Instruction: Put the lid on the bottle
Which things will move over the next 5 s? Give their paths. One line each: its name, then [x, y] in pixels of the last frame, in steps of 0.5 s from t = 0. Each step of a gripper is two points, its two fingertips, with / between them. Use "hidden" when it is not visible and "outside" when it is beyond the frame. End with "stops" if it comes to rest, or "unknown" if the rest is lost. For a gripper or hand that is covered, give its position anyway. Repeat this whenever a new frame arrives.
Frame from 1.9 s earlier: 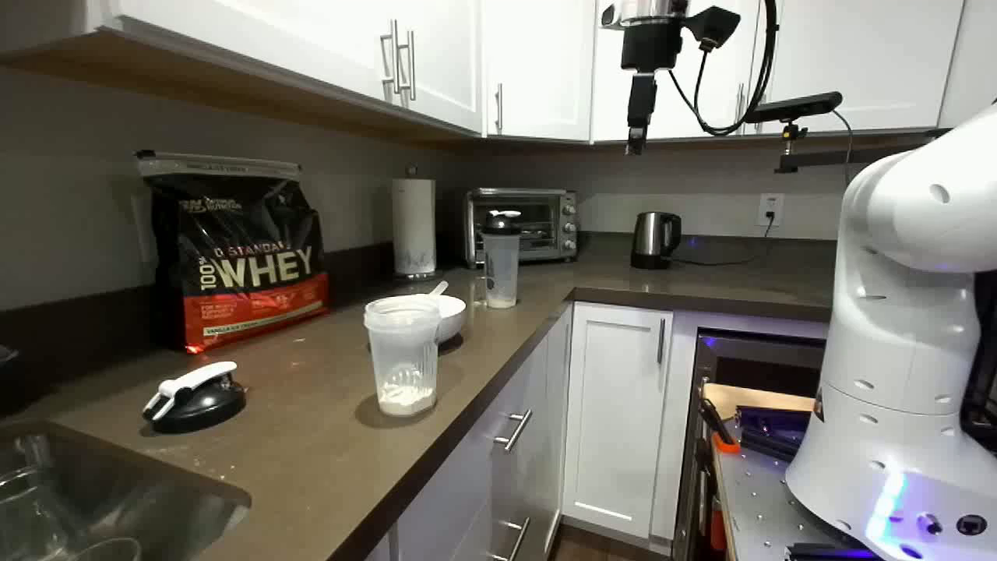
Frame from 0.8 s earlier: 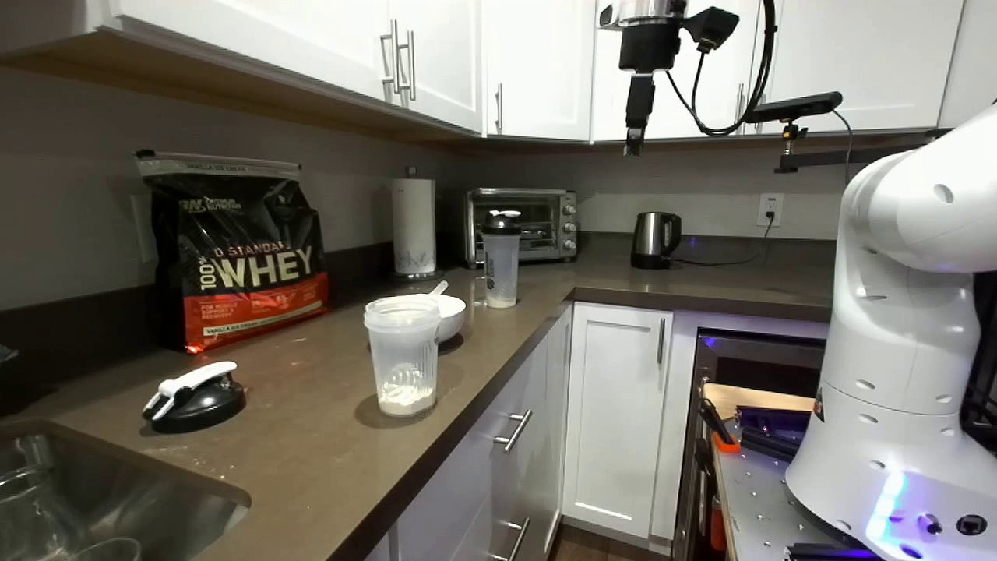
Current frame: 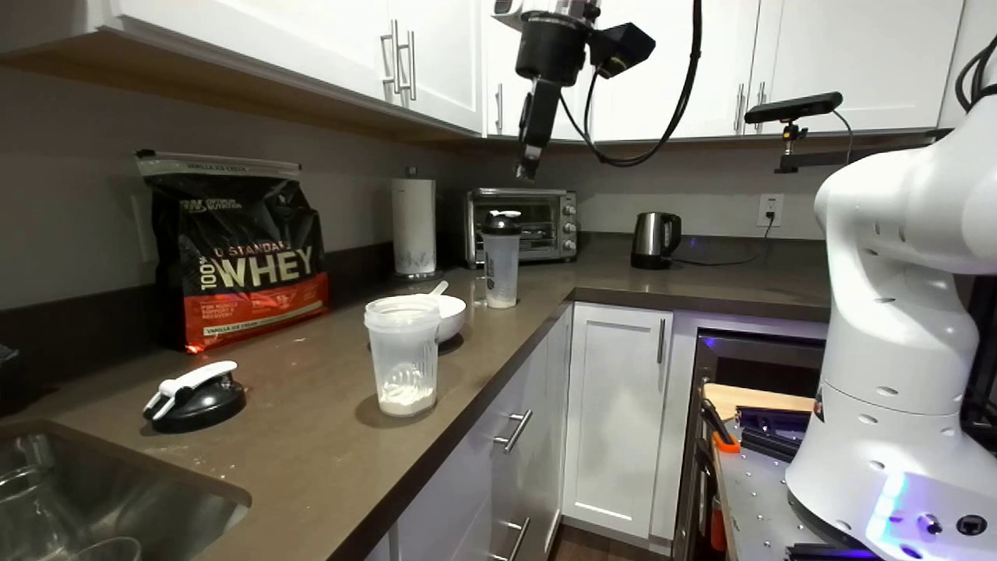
gripper: [523, 174]/[526, 180] [424, 188]/[428, 196] [335, 209]/[340, 221] [292, 232]/[297, 249] [292, 230]/[296, 247] [270, 242]/[274, 268] [248, 272]/[256, 305] [218, 292]/[230, 324] [206, 306]/[225, 334] [199, 323]/[225, 352] [196, 344]/[224, 371]

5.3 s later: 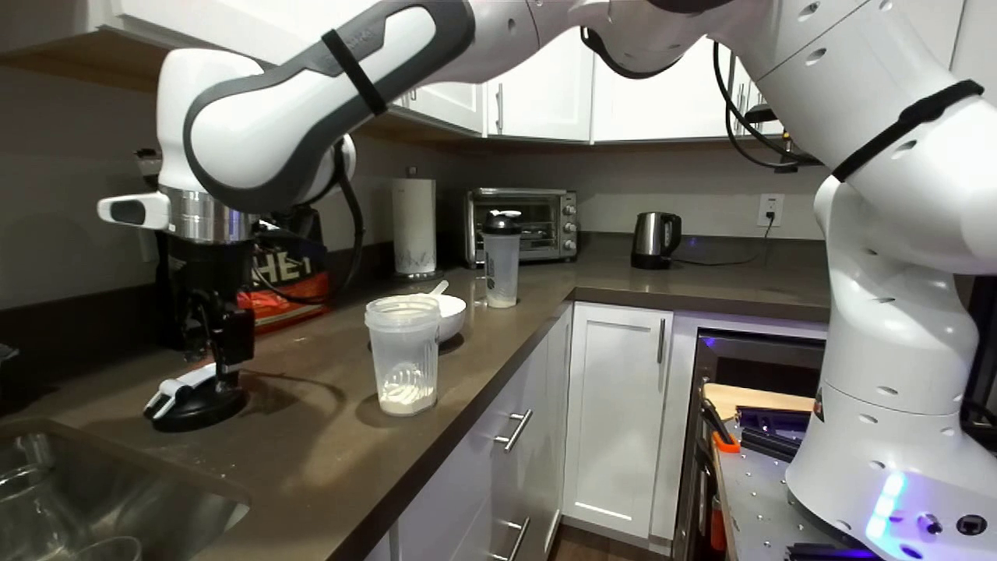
black lid with white flip cap: [196, 397] [196, 397] [196, 397] [198, 397] [200, 395] [202, 388] [206, 364] [232, 335] [263, 305] [288, 265] [320, 257]
gripper: [199, 360]/[226, 386] [199, 354]/[227, 380] [203, 358]/[226, 378] [209, 370]/[223, 382] [213, 367]/[225, 378] [215, 359]/[227, 370] [216, 333]/[228, 344] [246, 318]/[260, 328] [273, 277]/[288, 288] [295, 237]/[311, 248] [331, 223]/[346, 233]

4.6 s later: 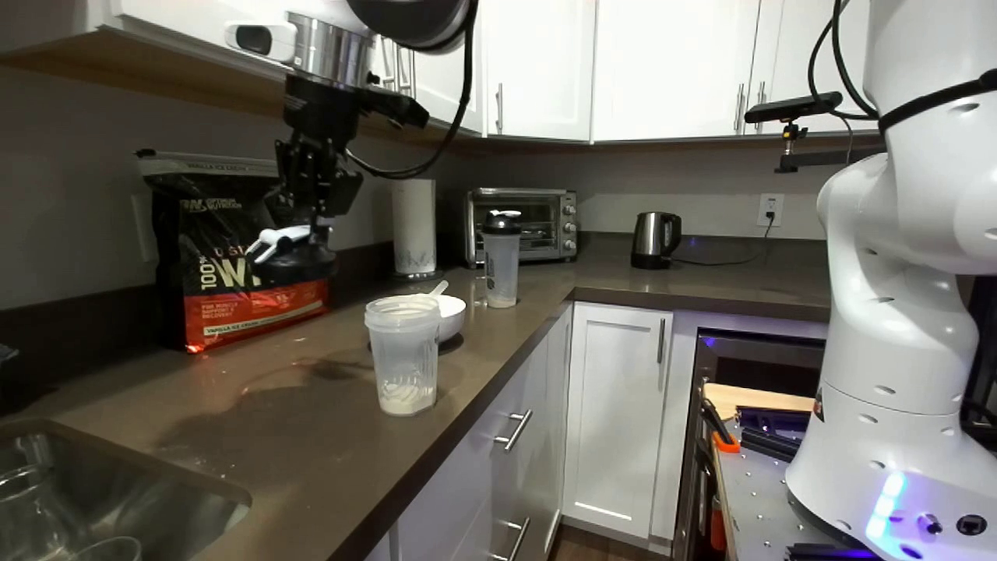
black lid with white flip cap: [293, 257] [326, 257] [360, 257] [379, 265] [395, 274] [405, 283] [408, 289] [406, 286] stops
gripper: [301, 231]/[317, 242] [338, 224]/[353, 233] [369, 234]/[384, 241] [389, 244]/[402, 251] [404, 251]/[418, 257] [415, 264]/[429, 270] [418, 268]/[431, 275] [414, 265]/[427, 272] stops

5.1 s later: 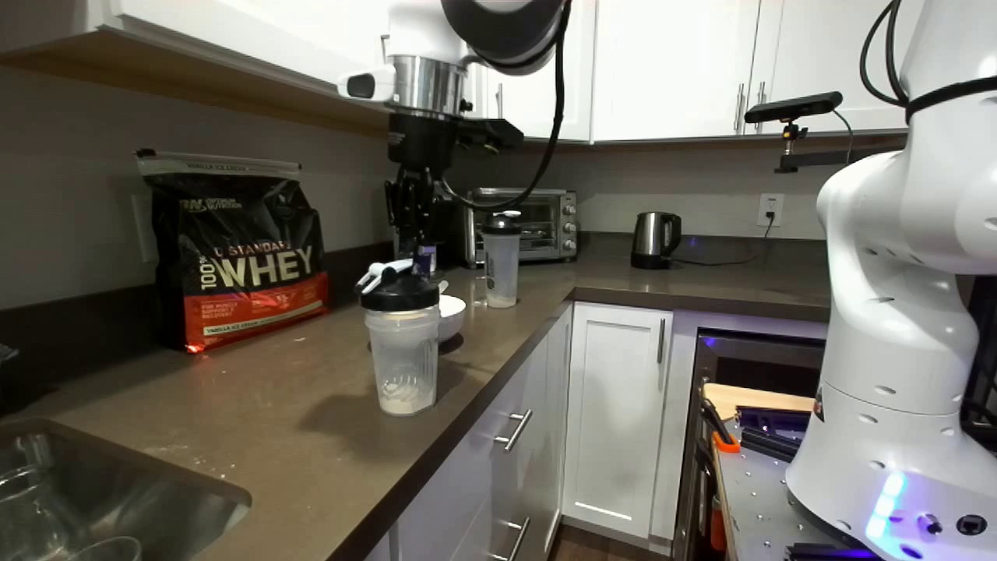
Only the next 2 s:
gripper: [408, 265]/[420, 273] [408, 267]/[421, 275] [409, 272]/[422, 280] [404, 264]/[427, 279] [406, 233]/[438, 249]

